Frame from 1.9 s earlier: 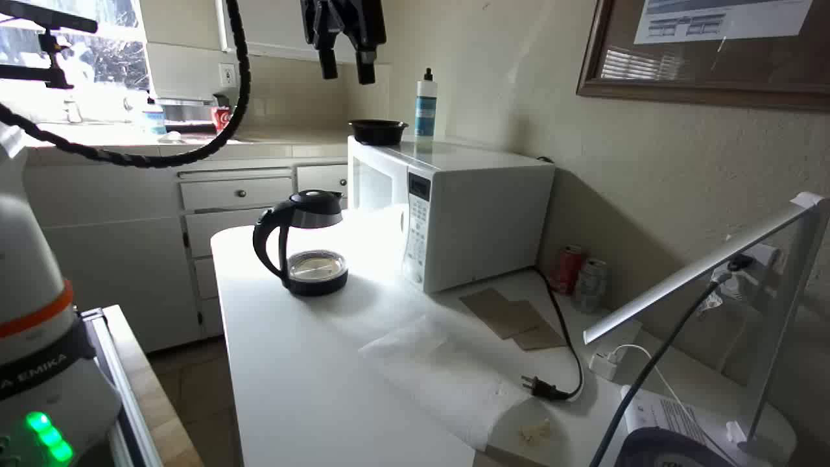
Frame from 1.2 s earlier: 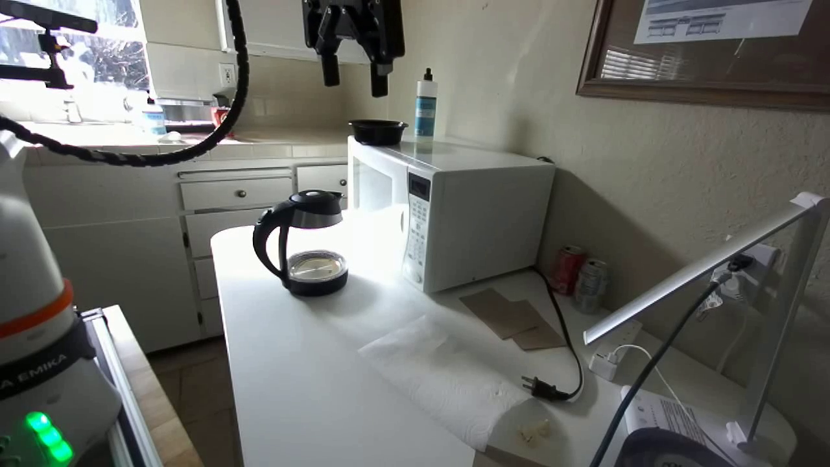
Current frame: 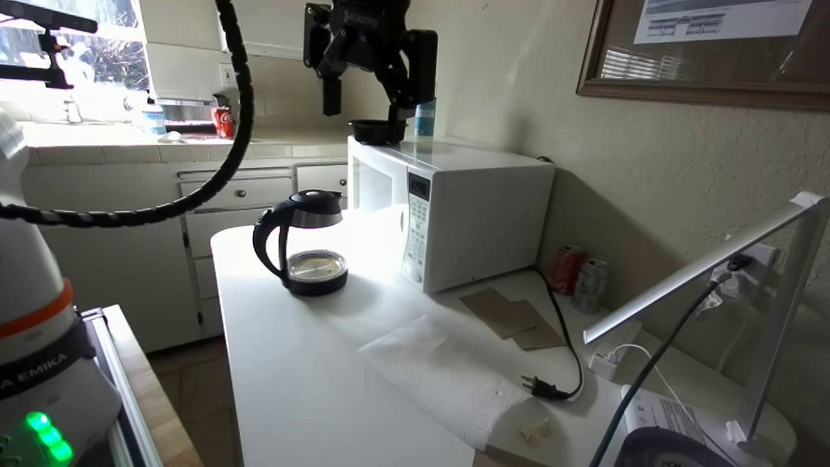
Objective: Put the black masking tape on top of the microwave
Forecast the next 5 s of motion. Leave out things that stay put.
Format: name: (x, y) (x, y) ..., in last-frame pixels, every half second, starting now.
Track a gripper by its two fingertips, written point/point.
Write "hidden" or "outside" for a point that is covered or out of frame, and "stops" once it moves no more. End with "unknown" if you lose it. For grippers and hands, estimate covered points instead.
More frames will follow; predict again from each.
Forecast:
gripper: (395, 142)/(336, 118) (501, 189)/(433, 175) (534, 328)/(459, 294) (572, 337)/(489, 311) outside outside outside outside outside outside outside

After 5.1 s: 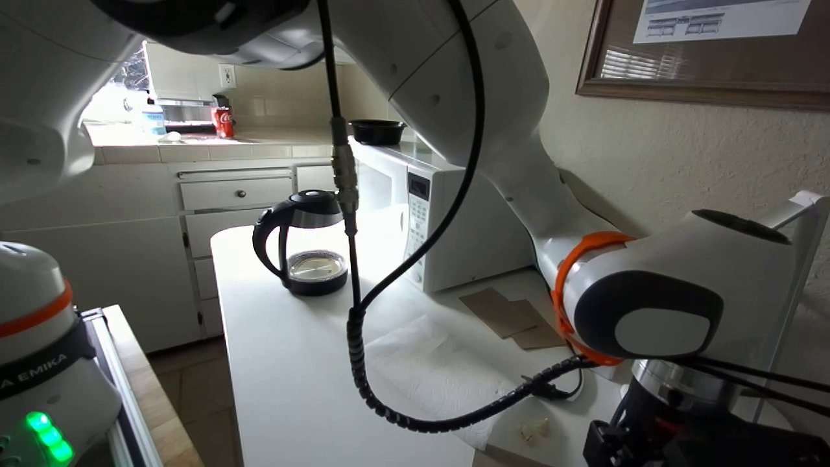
black tape roll: hidden hidden hidden hidden hidden (631, 322) (553, 246) (509, 179) (469, 83) (450, 65) (427, 92)
gripper: outside outside outside outside (709, 450)/(664, 464) (587, 326)/(558, 350) (528, 268)/(505, 291) (487, 188)/(473, 208) (455, 76)/(448, 91) (452, 76)/(446, 90) (425, 97)/(422, 105)

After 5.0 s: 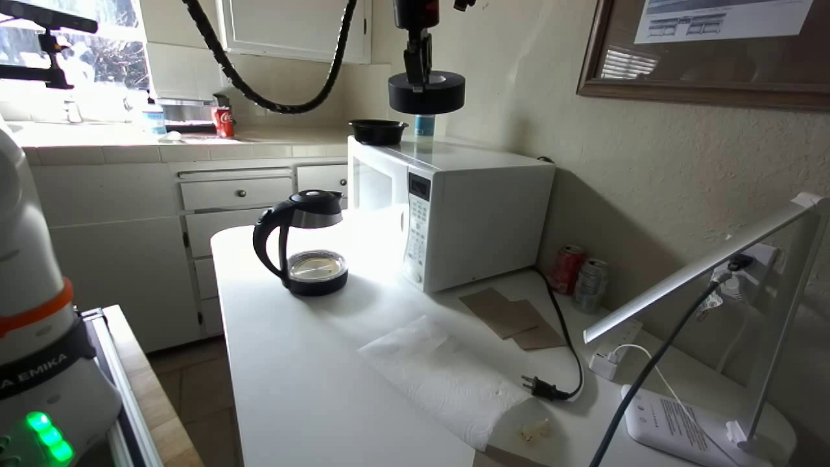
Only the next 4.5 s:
black tape roll: (427, 92) (446, 96) (453, 111) (459, 129) (464, 142) (467, 145) (456, 148) stops
gripper: (425, 97)/(422, 105) (452, 89)/(449, 95) (447, 124)/(443, 129) (457, 133)/(453, 137) (459, 144)/(454, 147) (463, 147)/(456, 151) (450, 148)/(442, 153) (449, 150)/(441, 155) (448, 150)/(440, 155) (450, 140)/(438, 148)

